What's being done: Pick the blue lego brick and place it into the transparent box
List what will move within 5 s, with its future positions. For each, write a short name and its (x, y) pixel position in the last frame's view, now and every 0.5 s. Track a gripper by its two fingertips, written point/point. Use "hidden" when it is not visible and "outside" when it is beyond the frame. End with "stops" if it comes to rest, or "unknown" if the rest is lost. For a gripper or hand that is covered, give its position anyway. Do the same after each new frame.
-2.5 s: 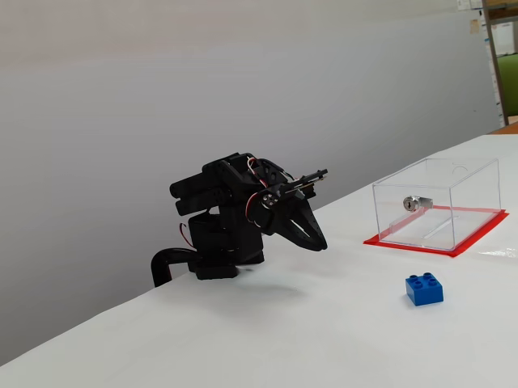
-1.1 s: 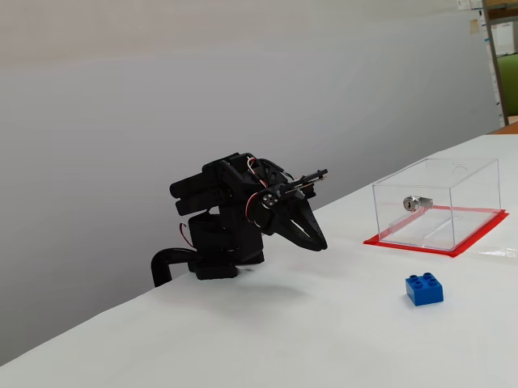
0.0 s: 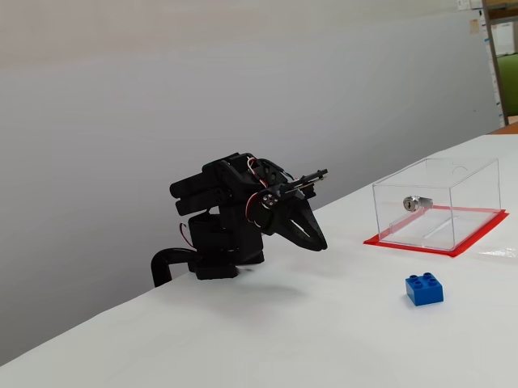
gripper: (321, 250)/(325, 247) (321, 250)/(325, 247) (321, 250)/(325, 247) (321, 250)/(325, 247) (321, 250)/(325, 247) (321, 250)/(325, 247) (322, 249)/(326, 246) (326, 235)/(331, 233) (331, 196)/(336, 193) (344, 177)/(349, 175) (349, 182)/(355, 180)

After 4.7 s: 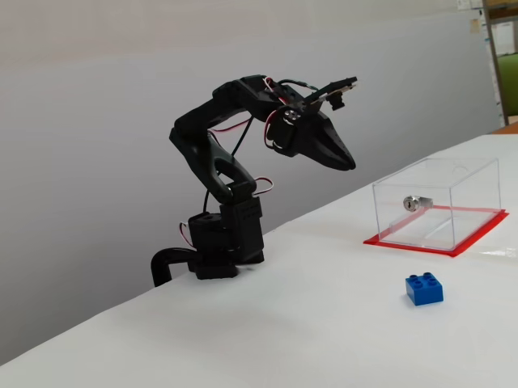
gripper: (349, 169)/(355, 167) (345, 195)/(352, 193) (326, 240)/(342, 235) (351, 261)/(366, 254) (382, 255)/(399, 246) (391, 267)/(409, 254) (391, 268)/(407, 255) (397, 272)/(412, 259) (409, 287)/(422, 273) (416, 302)/(427, 284) (418, 303)/(428, 285)

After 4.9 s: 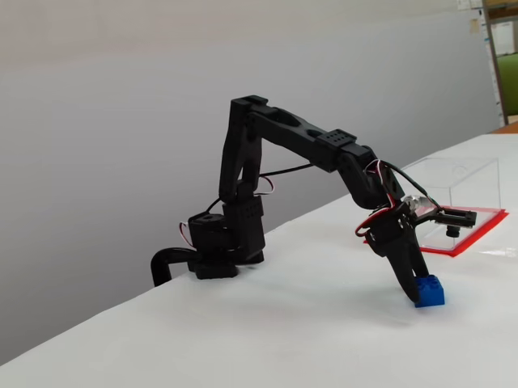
blue lego brick: (427, 291) (428, 291) (429, 291) (431, 290) (433, 242) (434, 163) (433, 110) (428, 94) (427, 92) (431, 111) (433, 122)
gripper: (417, 302)/(427, 285) (420, 304)/(429, 286) (424, 305)/(430, 287) (426, 305)/(431, 287) (429, 256)/(431, 242) (432, 175)/(432, 166) (434, 119)/(431, 115) (434, 101)/(427, 102) (435, 97)/(426, 102) (439, 116)/(428, 120) (442, 128)/(429, 131)

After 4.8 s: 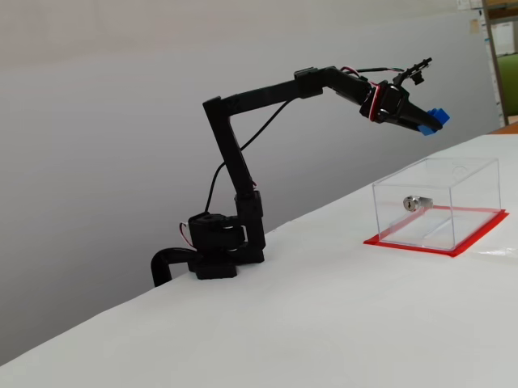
blue lego brick: (433, 122) (433, 122) (440, 143) (466, 221) stops
gripper: (442, 128)/(429, 131) (442, 128)/(429, 131) (443, 129)/(430, 131) (447, 125)/(430, 130) (446, 127)/(430, 130) (439, 118)/(430, 120) (418, 107)/(416, 108) (381, 97)/(382, 95) (350, 133)/(353, 132) (342, 169)/(345, 167) (338, 197)/(343, 194)

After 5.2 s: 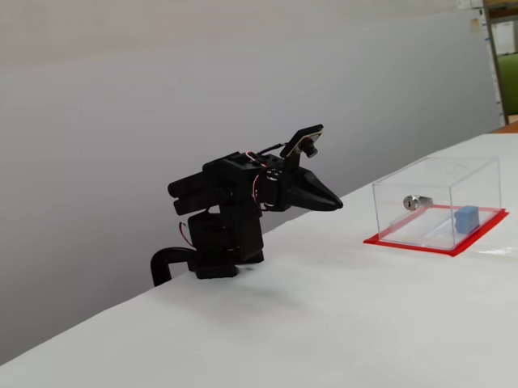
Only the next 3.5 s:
gripper: (337, 209)/(342, 205) (328, 233)/(333, 231) (321, 250)/(327, 247) stops

